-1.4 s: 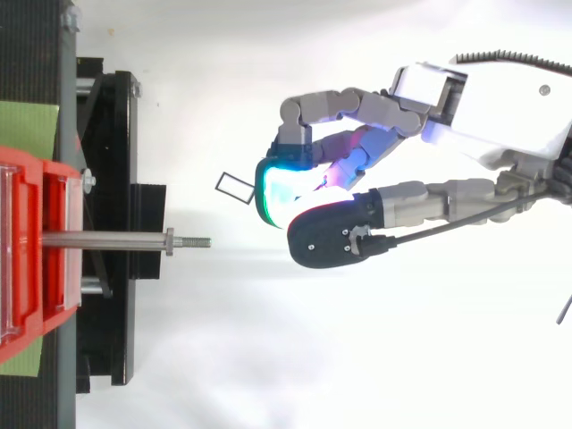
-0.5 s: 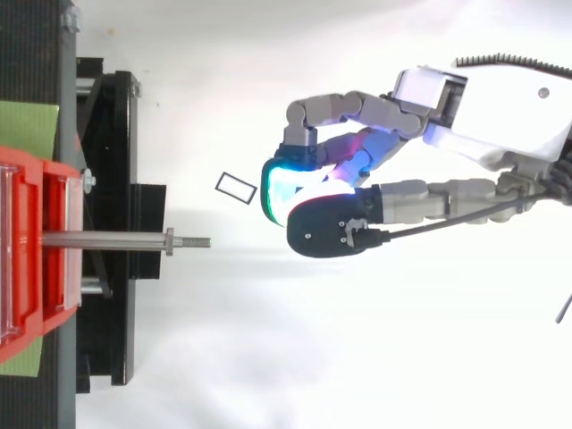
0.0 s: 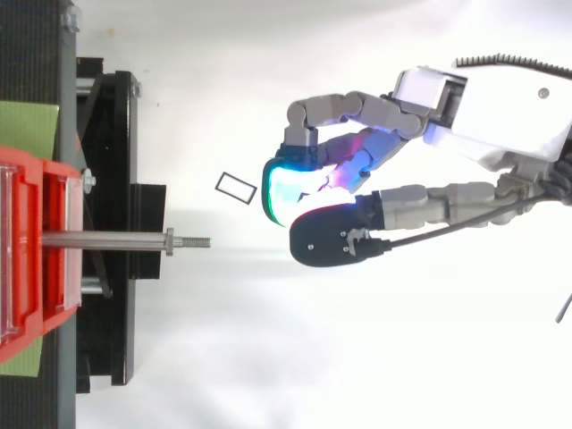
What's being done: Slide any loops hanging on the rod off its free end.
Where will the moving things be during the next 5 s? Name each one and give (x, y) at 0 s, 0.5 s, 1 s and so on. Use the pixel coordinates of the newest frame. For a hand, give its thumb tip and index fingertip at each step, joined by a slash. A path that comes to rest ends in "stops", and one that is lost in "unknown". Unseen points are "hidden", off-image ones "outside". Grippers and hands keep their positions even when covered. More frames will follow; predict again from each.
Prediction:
small black rectangular loop: (307, 211) (310, 214) (313, 218) (318, 223) (323, 229) (324, 231) (327, 233) (328, 232) (329, 231) (331, 235) (338, 240)
large black rectangular loop: (317, 210) (321, 215) (324, 219) (328, 223) (332, 226) (334, 226) (336, 228) (337, 228) (336, 227) (335, 229) (342, 233)
robot hand: (297, 219)/(289, 219) (300, 224)/(294, 225) (303, 229)/(298, 232) (306, 235)/(300, 236) (309, 242)/(299, 239) (310, 241)/(302, 237) (311, 244)/(304, 240) (308, 239)/(304, 241) (305, 235)/(304, 242) (307, 246)/(304, 244) (315, 258)/(310, 249)

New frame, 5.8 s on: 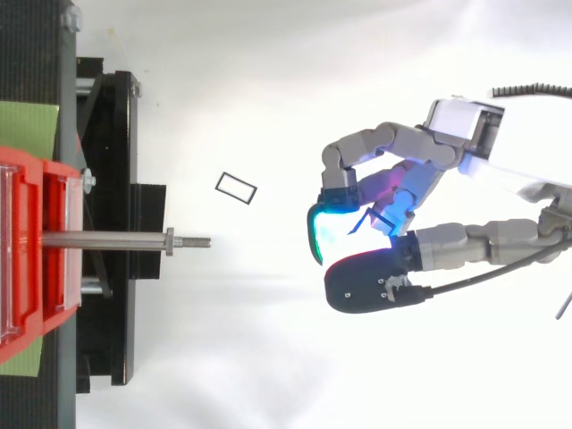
small black rectangular loop: (355, 249) (356, 251) (360, 257) (359, 257) (353, 243) (347, 228) (346, 224) (340, 241) (338, 250) stops
large black rectangular loop: (362, 242) (363, 244) (367, 249) (367, 248) (358, 240) (353, 229) (351, 227) (345, 239) (342, 243) stops
robot hand: (332, 265)/(333, 261) (333, 267)/(337, 261) (340, 285)/(344, 264) (338, 286)/(341, 264) (331, 253)/(335, 255) (330, 243)/(329, 250) (333, 255)/(327, 251) (339, 281)/(319, 256) (337, 277)/(315, 255) (330, 265)/(315, 255) (329, 260)/(315, 254)

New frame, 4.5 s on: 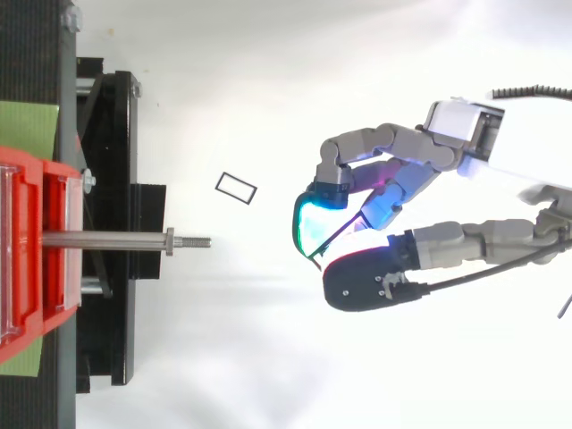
small black rectangular loop: (337, 252) (337, 252) (336, 252) (337, 254) (334, 258) (321, 266) (279, 273) stops
large black rectangular loop: (342, 244) (342, 244) (342, 243) (342, 243) (345, 243) (347, 244) (347, 246) (351, 248) (366, 255) stops
robot hand: (330, 265)/(315, 255) (329, 260)/(315, 254) (328, 256)/(315, 253) (332, 271)/(315, 253) (329, 256)/(319, 256) (328, 255)/(320, 257) (328, 261)/(316, 261) (331, 263)/(319, 263) (348, 264)/(336, 267) (353, 266)/(337, 268) (353, 267)/(336, 269)

